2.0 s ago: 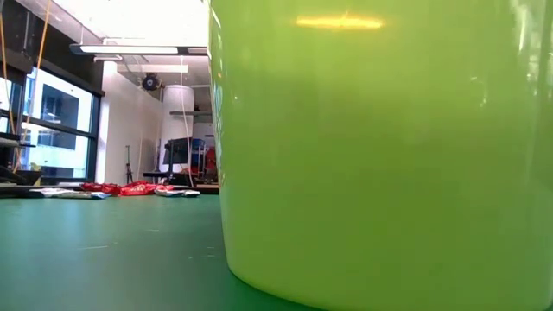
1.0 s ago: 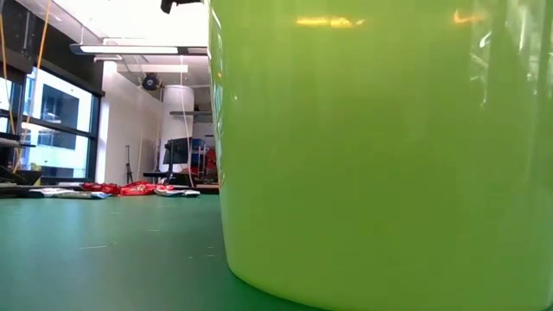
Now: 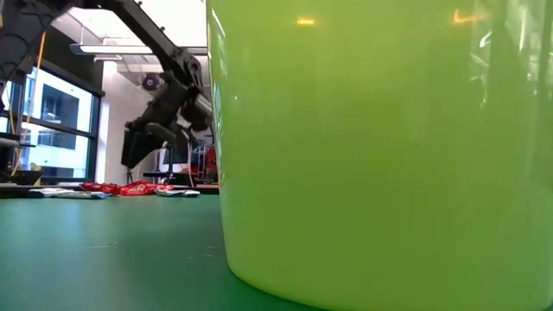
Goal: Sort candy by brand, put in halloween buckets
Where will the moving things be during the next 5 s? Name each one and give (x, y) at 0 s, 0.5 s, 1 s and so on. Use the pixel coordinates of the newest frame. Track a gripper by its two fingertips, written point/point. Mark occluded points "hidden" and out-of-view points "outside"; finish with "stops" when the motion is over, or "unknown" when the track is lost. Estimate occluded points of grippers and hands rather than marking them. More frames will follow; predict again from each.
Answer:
red candy packet: (101, 187) (102, 187) (132, 154) (162, 121) hidden hidden hidden hidden hidden hidden hidden
robot's left gripper: (124, 163)/(130, 166) (107, 181)/(108, 185) (93, 185)/(93, 187) (160, 126)/(161, 125) (282, 57)/(284, 53) (301, 88)/(310, 73) (248, 104)/(260, 91) (208, 85)/(219, 74) (196, 100)/(208, 89) (198, 98)/(210, 89) (208, 90)/(220, 77)
robot's right gripper: (299, 85)/(311, 99) (302, 95)/(315, 109) (301, 94)/(315, 108) (311, 65)/(323, 80) (328, 50)/(342, 62) (335, 58)/(349, 68) (367, 132)/(389, 138) (361, 190)/(386, 196) (359, 205)/(380, 210) (371, 159)/(374, 160) (324, 76)/(324, 77)

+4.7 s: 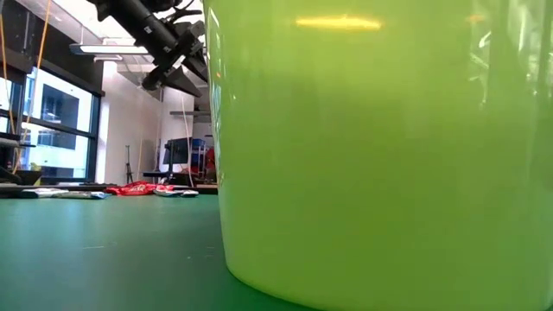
red candy packet: (126, 188) (126, 188) (126, 188) (126, 188) (126, 188) (125, 188) (122, 188) (115, 187) stops
robot's left gripper: (201, 96)/(213, 85) (209, 89)/(221, 75) (211, 87)/(223, 73) (220, 74)/(231, 58) (200, 118)/(216, 111) (173, 167)/(188, 167) (142, 181)/(156, 183) (145, 191)/(156, 193) (176, 150)/(177, 150) (292, 57)/(292, 56) (296, 89)/(303, 74)
robot's right gripper: (360, 121)/(361, 122) (304, 74)/(305, 76) (291, 115)/(301, 126) (318, 81)/(333, 99) (348, 93)/(364, 107) (349, 94)/(366, 109) (352, 96)/(370, 110) (354, 98)/(372, 111) (362, 107)/(380, 116) stops

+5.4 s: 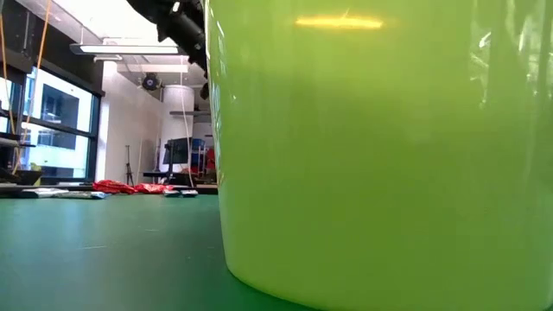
robot's left gripper: (249, 104)/(259, 94) (245, 102)/(253, 91) (245, 102)/(253, 91) (245, 102)/(253, 91) (244, 103)/(253, 92) (243, 104)/(252, 94) (245, 102)/(254, 91) (245, 102)/(254, 91) (245, 102)/(254, 91) (246, 101)/(255, 90) (205, 129)/(219, 124)
robot's right gripper: (390, 134)/(413, 139) (411, 198)/(435, 197) (413, 195)/(433, 192) (411, 199)/(428, 197) (417, 202)/(424, 200) (392, 147)/(393, 147) (341, 105)/(342, 106) (312, 95)/(313, 97) (308, 113)/(310, 117) (315, 95)/(322, 111) (374, 122)/(384, 127)

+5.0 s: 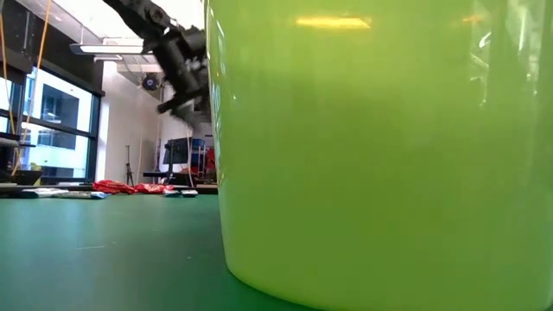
red candy packet: (154, 188) (154, 188) (152, 189) (180, 153) hidden hidden hidden hidden hidden hidden hidden
robot's left gripper: (205, 129)/(219, 124) (153, 173)/(169, 175) (150, 190)/(161, 193) (163, 173)/(164, 173) (251, 90)/(251, 90) (297, 109)/(301, 101) (276, 75)/(283, 60) (247, 69)/(254, 57) (228, 86)/(235, 77) (220, 90)/(228, 82) (220, 91)/(228, 83)
robot's right gripper: (374, 122)/(384, 127) (365, 117)/(377, 123) (360, 113)/(373, 120) (358, 111)/(371, 117) (359, 104)/(372, 109) (364, 107)/(376, 111) (400, 136)/(420, 137) (411, 178)/(431, 179) (427, 194)/(445, 196) (430, 208)/(447, 209) (433, 184)/(443, 186)

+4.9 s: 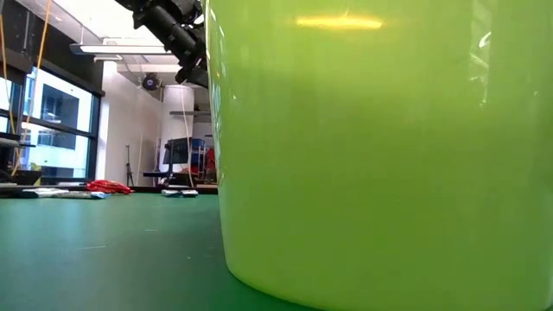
robot's left gripper: (220, 91)/(227, 83) (219, 92)/(227, 84) (217, 94)/(226, 85) (212, 97)/(221, 88) (212, 98)/(222, 88) (214, 96)/(223, 87) (215, 96)/(223, 87) (214, 96)/(223, 87) (214, 97)/(223, 87) (231, 79)/(240, 60) (224, 56)/(233, 36)
robot's right gripper: (428, 187)/(440, 188) (438, 199)/(445, 201) (439, 206)/(446, 208) (431, 182)/(431, 182) (437, 152)/(437, 152) (426, 187)/(438, 191) (414, 202)/(430, 207) (424, 193)/(428, 193) (342, 107)/(345, 111) (313, 104)/(316, 109) (311, 109)/(321, 120)

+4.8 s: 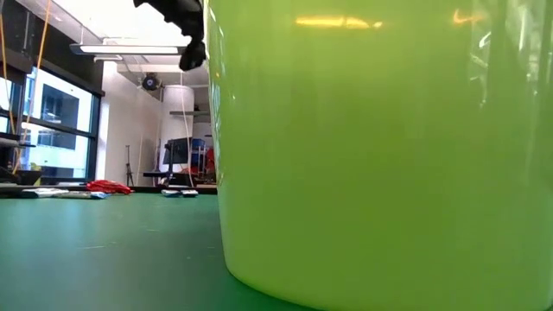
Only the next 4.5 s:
red candy packet: (108, 187) (108, 187) (108, 187) (108, 187) (108, 187) (103, 187) (136, 162) (178, 124) hidden hidden
robot's left gripper: (232, 66)/(241, 45) (149, 106)/(163, 101) (111, 165)/(121, 169) (119, 176)/(126, 180) (118, 182)/(126, 186) (112, 189)/(118, 194) (145, 163)/(146, 164) (202, 97)/(203, 97) (262, 47)/(262, 46) (298, 26)/(299, 25)
robot's right gripper: (311, 126)/(320, 135) (316, 94)/(326, 104) (314, 98)/(326, 109) (312, 95)/(324, 107) (313, 96)/(326, 108) (314, 98)/(327, 109) (321, 83)/(333, 95) (350, 74)/(362, 83) (365, 89)/(377, 94) (384, 97)/(396, 98)

